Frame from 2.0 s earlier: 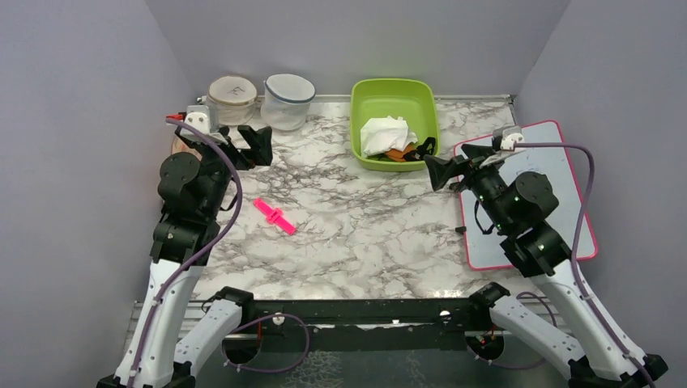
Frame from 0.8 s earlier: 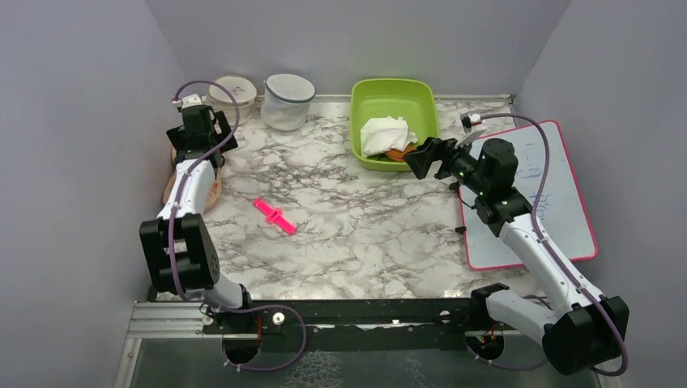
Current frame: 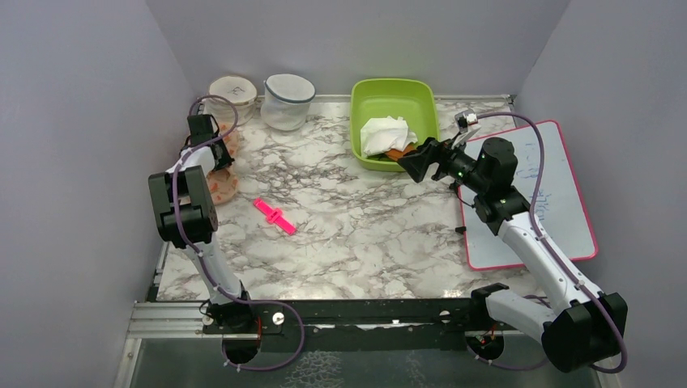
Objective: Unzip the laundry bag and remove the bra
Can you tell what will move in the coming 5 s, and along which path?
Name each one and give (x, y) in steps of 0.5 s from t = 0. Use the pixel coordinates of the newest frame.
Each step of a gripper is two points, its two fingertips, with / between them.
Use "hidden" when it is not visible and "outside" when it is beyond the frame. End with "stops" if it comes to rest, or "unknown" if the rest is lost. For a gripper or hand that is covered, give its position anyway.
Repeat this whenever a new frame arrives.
peach patterned laundry bag: (217, 164) (244, 136) (338, 167) (365, 222) (364, 220) (364, 220) (359, 213) (345, 192) stops
robot's left gripper: (225, 164)/(227, 163) (250, 133)/(253, 132) (315, 156)/(326, 174) (359, 181)/(366, 215) (395, 241)/(386, 267) (397, 248)/(391, 263) (391, 249)/(390, 252) (376, 199)/(376, 202) stops
robot's right gripper: (399, 159)/(422, 150) (396, 160)/(419, 153) (397, 160)/(419, 152) (395, 170)/(417, 165) (400, 180)/(424, 177) (404, 177)/(429, 175) (402, 180)/(427, 178) (404, 197)/(421, 186) (379, 209)/(384, 197) (380, 206)/(385, 196) (379, 202)/(384, 194)

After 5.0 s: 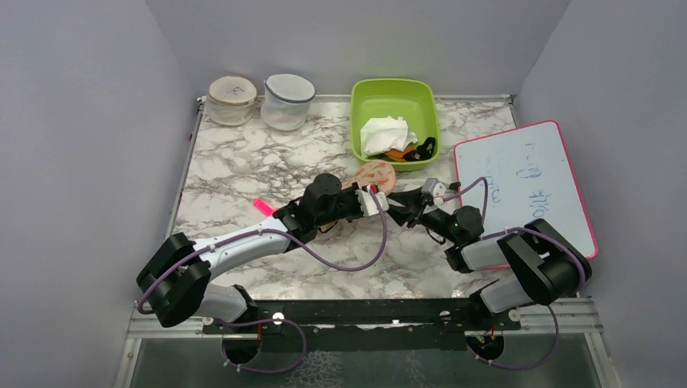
robot's left gripper: (376, 195)/(377, 198) (377, 196)/(378, 198) (377, 197)/(378, 200) (377, 198)/(378, 200) (379, 199)/(380, 202) (380, 198)/(380, 201) (379, 197)/(379, 200) (379, 198)/(380, 201) (371, 179)/(372, 181) stops
robot's right gripper: (379, 202)/(384, 194) (379, 201)/(382, 196) (381, 208)/(384, 201) (380, 213)/(386, 204) (382, 205)/(386, 198) (382, 200)/(385, 195) (382, 212)/(388, 201) (380, 211)/(386, 201) (378, 185)/(388, 172) (380, 186)/(383, 182) (374, 183)/(378, 181)

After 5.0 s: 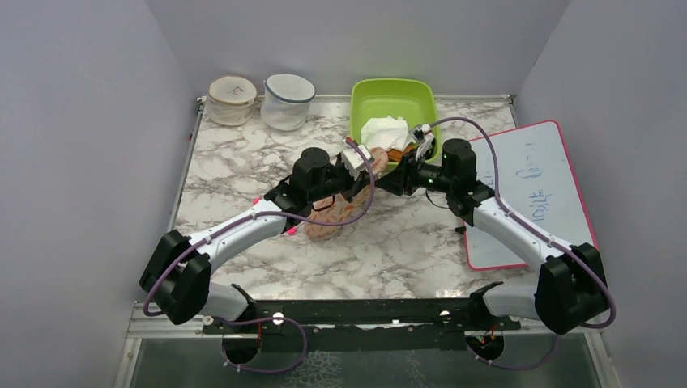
robot's left gripper: (373, 177)/(374, 179) (372, 176)/(374, 178) (372, 177)/(374, 179) (367, 180)/(368, 182) (367, 192)/(368, 194) (367, 189)/(371, 205) (378, 196)/(381, 205) (378, 196)/(379, 199) stops
robot's right gripper: (374, 183)/(378, 181) (377, 175)/(381, 174) (379, 176)/(380, 175) (388, 177)/(389, 177) (388, 180)/(388, 180) (388, 189)/(388, 189) (388, 190)/(388, 190) (391, 180)/(395, 178) (389, 196)/(396, 181) (386, 199)/(392, 183) (381, 197)/(387, 182)

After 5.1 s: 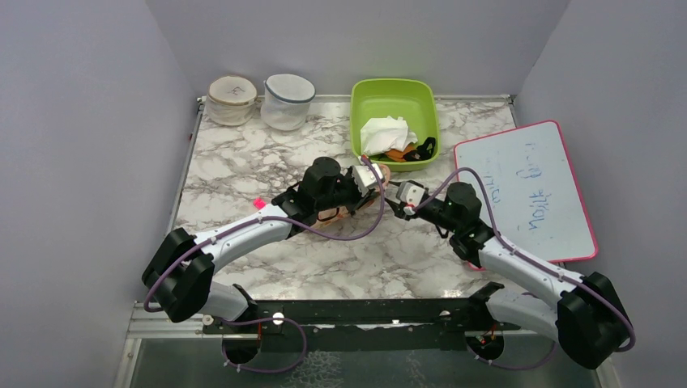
peach patterned laundry bag: (346, 196) (346, 196) (346, 196) (346, 196) (346, 196) (346, 196) (346, 197) (350, 203) (352, 208) (349, 210) (346, 210)
robot's left gripper: (377, 192)/(379, 194) (378, 192)/(379, 195) (378, 192)/(379, 195) (378, 192)/(379, 195) (378, 193)/(379, 195) (378, 193)/(379, 196) (378, 193)/(379, 195) (381, 200)/(382, 202) (384, 202)/(387, 221) (387, 199)/(396, 221) (386, 205)/(389, 211)
robot's right gripper: (381, 196)/(387, 183) (384, 190)/(387, 184) (385, 190)/(390, 181) (387, 190)/(391, 184) (386, 190)/(389, 184) (386, 190)/(387, 188) (387, 189)/(388, 188) (395, 183)/(396, 182) (394, 188)/(395, 187) (392, 195)/(393, 194) (389, 199)/(390, 198)

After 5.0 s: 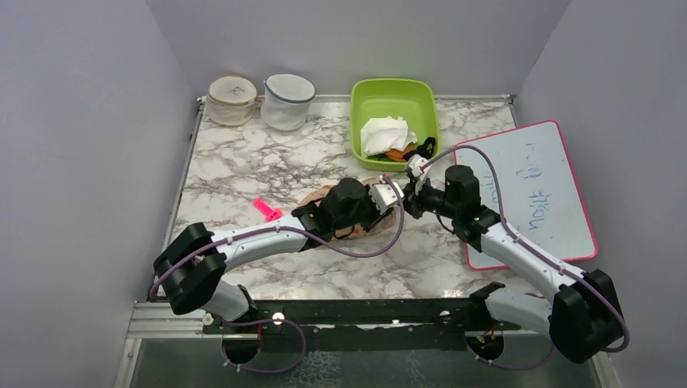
robot's left gripper: (385, 205)/(389, 211) (390, 219)/(391, 222) (392, 229)/(393, 231) (389, 239)/(389, 242) (361, 252)/(367, 263) (381, 243)/(393, 259) (375, 239)/(387, 254) (378, 246)/(380, 248) (363, 255)/(365, 258) (351, 256)/(359, 267) (363, 242)/(379, 257)
robot's right gripper: (389, 199)/(390, 198) (392, 202)/(393, 202) (395, 205)/(396, 204) (395, 217)/(395, 216) (395, 245)/(395, 245) (393, 247)/(394, 247) (393, 247)/(394, 246) (392, 247)/(393, 247) (385, 228)/(386, 228) (377, 228)/(378, 227) (374, 242)/(374, 242)

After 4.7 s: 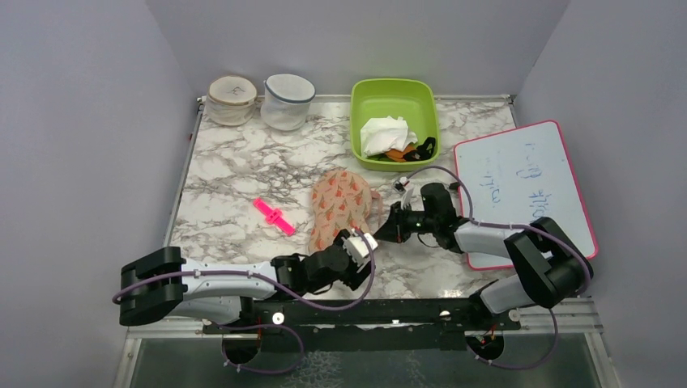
peach patterned laundry bag: (341, 213) (345, 215) (344, 217) (339, 220) (341, 223) (345, 226) (347, 225) (344, 228) (341, 238) (342, 243) (344, 246)
robot's left gripper: (356, 250)/(370, 268) (356, 246)/(367, 257) (356, 249)/(358, 251) (345, 252)/(347, 253) (340, 251)/(350, 260) (368, 238)/(384, 254) (372, 233)/(380, 243) (376, 237)/(377, 239) (366, 249)/(367, 252) (373, 246)/(380, 258) (388, 236)/(395, 244)
robot's right gripper: (374, 235)/(374, 235) (373, 243)/(374, 243) (371, 245)/(372, 245) (372, 225)/(373, 225) (383, 219)/(384, 219) (388, 237)/(389, 236) (388, 237)/(388, 237) (386, 238)/(387, 238) (396, 220)/(397, 220) (397, 218)/(398, 218) (397, 225)/(398, 225)

